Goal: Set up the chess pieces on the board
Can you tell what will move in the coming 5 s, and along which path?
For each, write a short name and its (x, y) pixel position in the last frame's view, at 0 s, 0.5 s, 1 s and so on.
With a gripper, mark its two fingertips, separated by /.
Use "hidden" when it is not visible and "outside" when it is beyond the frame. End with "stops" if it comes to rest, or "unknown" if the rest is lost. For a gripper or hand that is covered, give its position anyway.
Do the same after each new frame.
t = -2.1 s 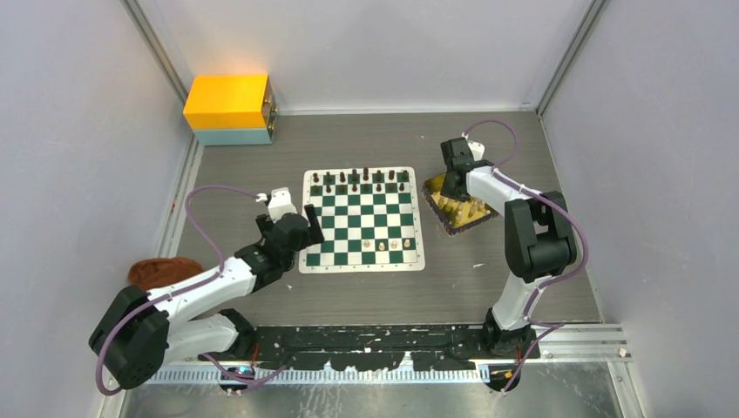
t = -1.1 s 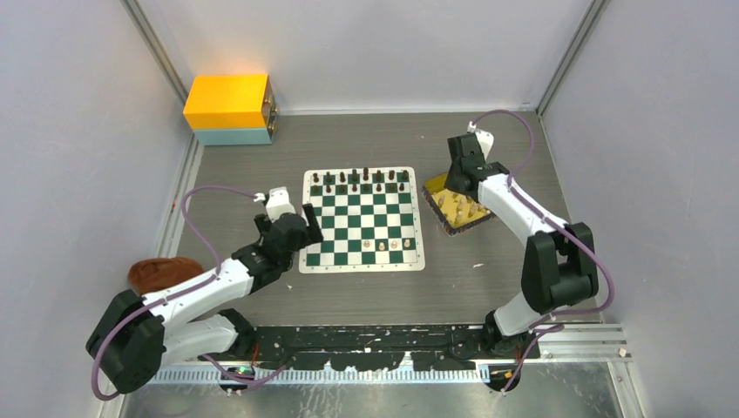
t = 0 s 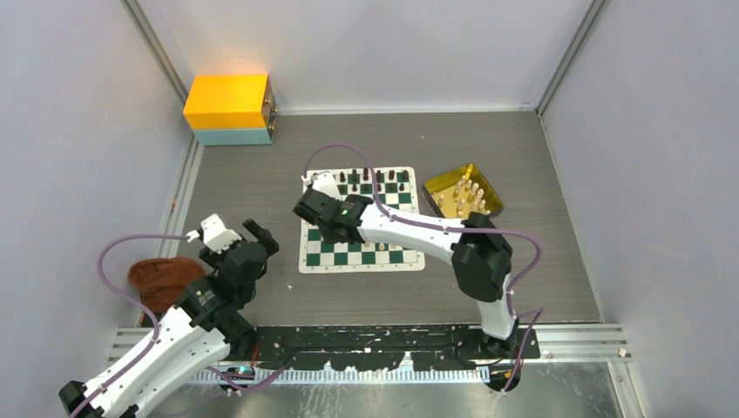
left gripper: (203, 253)/(248, 221) (198, 254)/(243, 222) (197, 254)/(242, 222) (197, 254)/(242, 223) (197, 255)/(242, 223) (197, 255)/(242, 223) (201, 247)/(248, 216) (234, 196)/(285, 171) (251, 160)/(302, 139) (243, 160)/(293, 141) (244, 160)/(294, 143)
right gripper: (324, 240)/(331, 241) (318, 250)/(325, 250) (315, 254)/(322, 254) (317, 258)/(324, 257) (318, 261)/(325, 259) (317, 263)/(327, 261) (316, 252)/(327, 251) (361, 199)/(372, 201) (411, 167)/(422, 171) (428, 174)/(439, 177) (431, 183)/(442, 187)

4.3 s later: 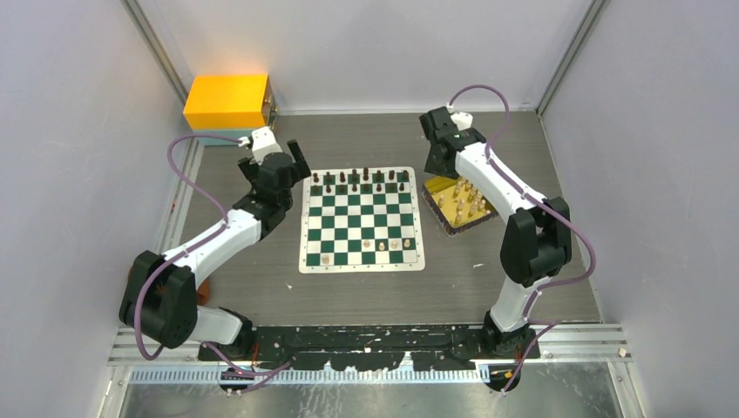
left gripper: (242, 161)/(292, 141) (244, 160)/(293, 142) (245, 160)/(295, 144) (247, 160)/(297, 145) (250, 160)/(300, 147) (250, 162)/(299, 148) (233, 164)/(283, 144) (202, 165)/(256, 136) (182, 169)/(237, 134) (172, 171)/(228, 133) (169, 170)/(226, 132)
right gripper: (427, 171)/(438, 174) (430, 180)/(441, 184) (433, 189)/(444, 193) (436, 194)/(445, 198) (437, 193)/(444, 197) (429, 185)/(435, 188) (392, 190)/(398, 191) (349, 217)/(355, 216) (327, 239)/(332, 237) (315, 252)/(321, 249) (313, 256)/(318, 253)

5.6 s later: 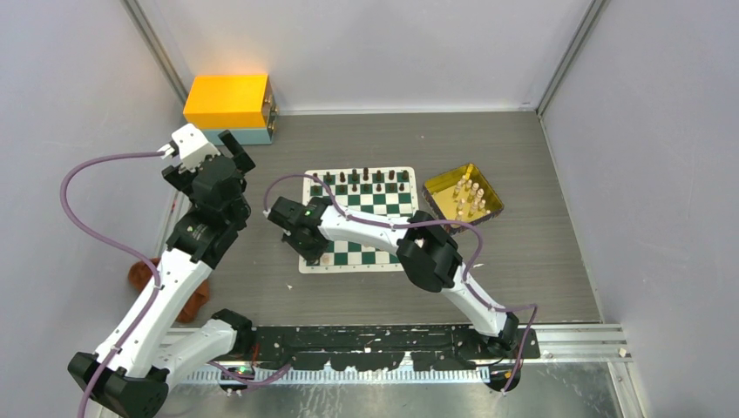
left gripper: (166, 170)/(224, 132) (166, 170)/(224, 132) (165, 169)/(224, 131) (164, 169)/(222, 130) (164, 169)/(223, 130) (165, 168)/(224, 129) (174, 160)/(232, 124) (194, 142)/(252, 111) (215, 123)/(271, 98) (220, 138)/(275, 112) (219, 139)/(274, 113)
right gripper: (309, 261)/(315, 259) (308, 262)/(314, 259) (308, 262)/(314, 259) (305, 264)/(314, 258) (304, 264)/(314, 257) (301, 261)/(311, 254) (313, 244)/(323, 239) (354, 207)/(365, 205) (396, 170)/(406, 172) (428, 177)/(438, 181) (442, 172)/(453, 176)

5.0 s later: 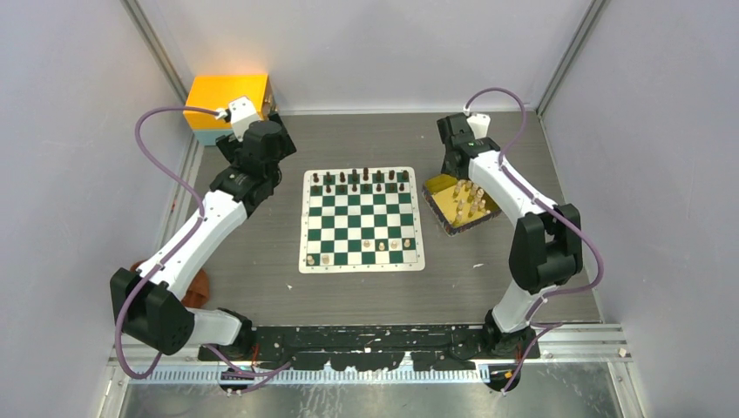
left gripper: (219, 139)/(274, 113) (227, 136)/(280, 112) (234, 132)/(286, 110) (236, 130)/(288, 108) (241, 127)/(292, 107) (243, 125)/(294, 106) (245, 124)/(296, 105) (241, 125)/(293, 106) (232, 129)/(285, 107) (221, 133)/(276, 110) (206, 141)/(262, 116)
right gripper: (443, 172)/(454, 176) (443, 171)/(454, 175) (445, 172)/(455, 175) (446, 175)/(457, 179) (448, 179)/(460, 184) (451, 180)/(460, 184) (453, 181)/(461, 185) (443, 183)/(450, 186) (423, 185)/(430, 188) (400, 192)/(407, 194) (354, 227)/(361, 226)

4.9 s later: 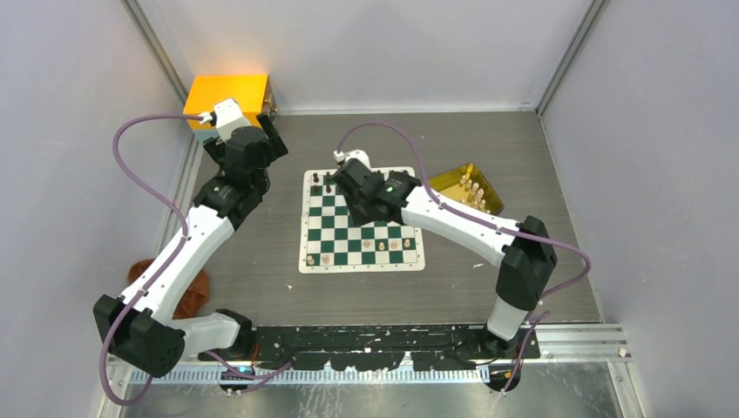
left gripper: (207, 141)/(262, 115) (204, 144)/(260, 119) (204, 145)/(260, 120) (204, 146)/(261, 121) (204, 147)/(261, 122) (205, 148)/(261, 123) (205, 148)/(262, 124) (206, 149)/(262, 125) (216, 140)/(272, 117) (227, 131)/(281, 110) (230, 130)/(283, 109)
right gripper: (356, 224)/(363, 223) (343, 248)/(350, 246) (340, 252)/(347, 250) (338, 257)/(345, 254) (335, 261)/(342, 259) (334, 263)/(343, 260) (334, 265)/(344, 260) (333, 264)/(343, 259) (375, 224)/(386, 224) (420, 189)/(431, 193) (445, 200)/(455, 203)

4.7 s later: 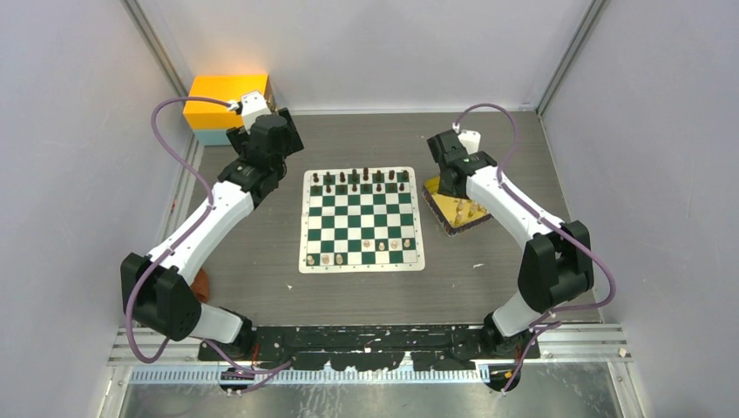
right gripper: (440, 193)/(450, 196) (449, 205)/(460, 209) (450, 204)/(461, 209) (450, 207)/(461, 211) (451, 208)/(462, 214) (451, 208)/(460, 213) (451, 209)/(459, 213) (449, 208)/(455, 211) (452, 189)/(458, 193) (426, 213)/(433, 215) (410, 243)/(417, 244)

